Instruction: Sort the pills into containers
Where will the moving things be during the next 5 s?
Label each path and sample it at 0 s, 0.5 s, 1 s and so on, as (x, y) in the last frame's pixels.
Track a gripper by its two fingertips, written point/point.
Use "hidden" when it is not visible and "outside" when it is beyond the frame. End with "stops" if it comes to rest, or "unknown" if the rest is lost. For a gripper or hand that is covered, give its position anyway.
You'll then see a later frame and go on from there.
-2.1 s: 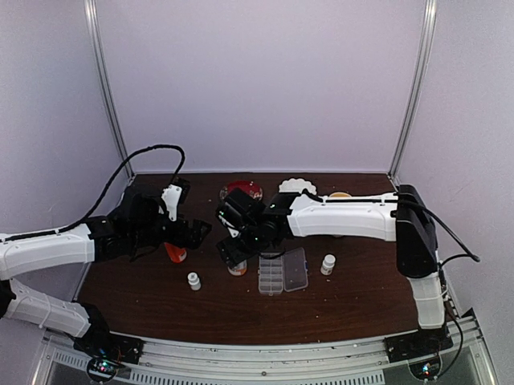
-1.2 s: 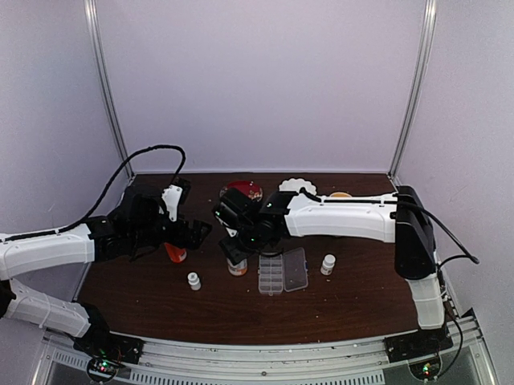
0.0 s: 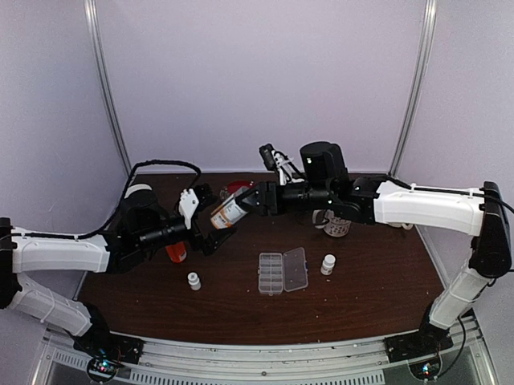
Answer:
pill bottle with orange and white label: (230, 211) (228, 206) (232, 205) (227, 199) (227, 203) (230, 208) (234, 211) (238, 223) (238, 220) (237, 215) (235, 210)
grey bottle cap: (245, 197) (245, 193) (250, 192) (245, 188) (248, 192) (249, 198) (255, 202) (260, 218) (260, 215) (259, 208) (256, 201)
robot's left gripper: (218, 199)/(236, 229) (224, 204)/(234, 220) (234, 206)/(239, 224) (223, 200)/(231, 218) (222, 198)/(230, 217) (224, 203)/(231, 222) (235, 212)/(238, 232) (239, 224)/(239, 244) (239, 224)/(238, 244) (238, 214)/(238, 234) (235, 206)/(238, 226)
robot's right gripper: (238, 200)/(250, 199) (238, 197)/(248, 195) (246, 203)/(253, 191) (244, 197)/(259, 188) (238, 190)/(254, 191) (241, 198)/(251, 198) (252, 213)/(256, 198) (262, 235)/(256, 209) (264, 238)/(253, 207) (280, 238)/(282, 185) (269, 193)/(285, 171)

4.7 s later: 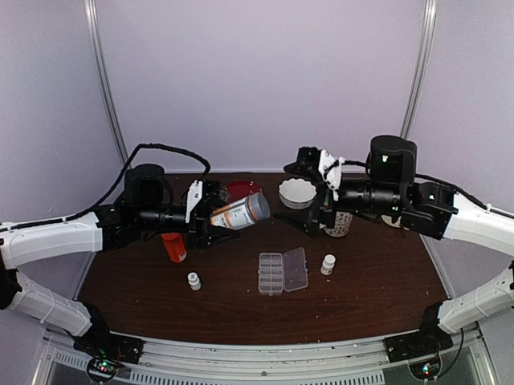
pill bottle with orange and white label: (237, 213) (234, 208) (234, 207) (235, 208) (237, 210) (241, 216) (247, 225) (247, 242) (247, 251) (250, 251) (252, 252)
grey bottle cap: (259, 206) (255, 199) (255, 198) (256, 199) (264, 203) (280, 204) (300, 202) (292, 198) (268, 226) hidden hidden
robot's left gripper: (237, 212)/(239, 233) (234, 205)/(238, 225) (234, 204)/(237, 225) (234, 204)/(237, 225) (240, 206)/(243, 227) (240, 208)/(242, 229) (243, 220)/(247, 238) (242, 243)/(247, 258) (240, 252)/(245, 267) (244, 249)/(249, 264) (244, 251)/(249, 265)
robot's right gripper: (275, 213)/(287, 168) (259, 203)/(274, 189) (248, 201)/(260, 198) (249, 200)/(257, 198) (260, 212)/(261, 190) (276, 226)/(268, 201) (295, 222)/(298, 197) (290, 196)/(301, 187) (261, 235)/(271, 233) (262, 237)/(272, 236) (264, 245)/(275, 244)

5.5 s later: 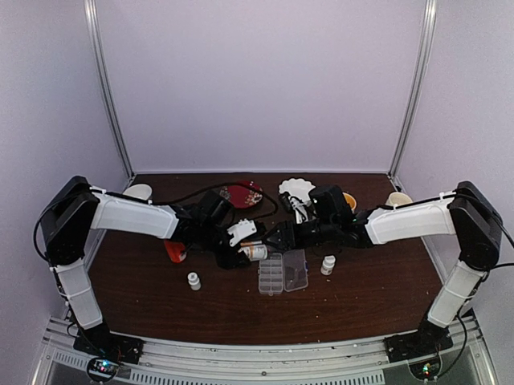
robot's right gripper: (264, 240)/(275, 240) (270, 243)/(281, 245) (273, 242)/(284, 243) (276, 234)/(289, 234) (278, 244)/(291, 243) (277, 237)/(289, 236) (280, 238)/(292, 236) (272, 247)/(285, 244) (273, 242)/(285, 240) (284, 235)/(297, 232) (278, 250)/(291, 245)

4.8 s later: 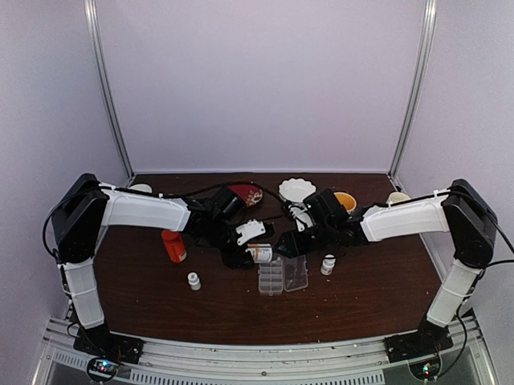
robot's left gripper: (248, 252)/(253, 266) (249, 252)/(253, 266) (248, 253)/(252, 267) (250, 249)/(254, 263) (250, 253)/(254, 266) (248, 249)/(253, 263) (246, 248)/(250, 262) (240, 253)/(245, 267) (240, 248)/(245, 262) (239, 248)/(244, 262) (239, 244)/(245, 258)
robot's right gripper: (276, 248)/(288, 245) (284, 235)/(297, 231) (276, 249)/(289, 245) (287, 228)/(299, 225) stops

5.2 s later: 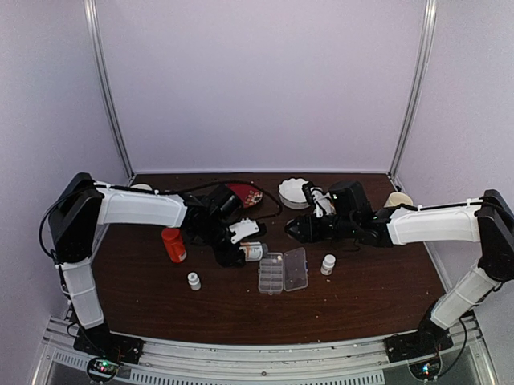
pill bottle with orange and white label: (251, 252) (253, 246) (254, 246) stops

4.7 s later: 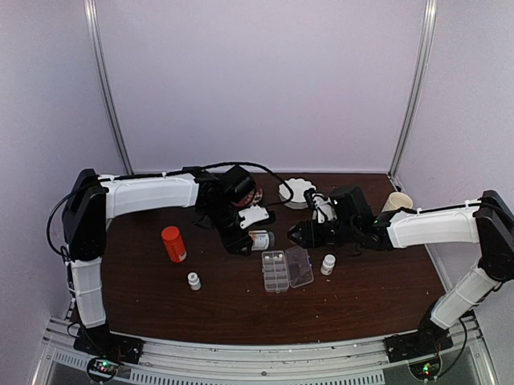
pill bottle with orange and white label: (259, 240) (257, 251) (259, 244) (260, 243) (259, 246) (257, 251) (256, 251) (259, 244) (256, 252) (257, 250) (259, 244)
robot's left gripper: (242, 241)/(248, 255) (240, 253)/(246, 265) (242, 245)/(248, 257) (239, 252)/(245, 264) (241, 251)/(246, 264) (240, 247)/(246, 260) (238, 255)/(243, 267) (242, 242)/(248, 255) (237, 256)/(243, 269) (239, 254)/(245, 267) (240, 249)/(247, 261)
robot's right gripper: (290, 235)/(302, 233) (290, 235)/(302, 233) (290, 235)/(302, 233) (290, 235)/(303, 234) (291, 237)/(303, 235) (291, 237)/(303, 235) (291, 237)/(303, 235) (291, 237)/(303, 235) (290, 236)/(303, 234) (280, 242)/(292, 243) (274, 240)/(285, 243)

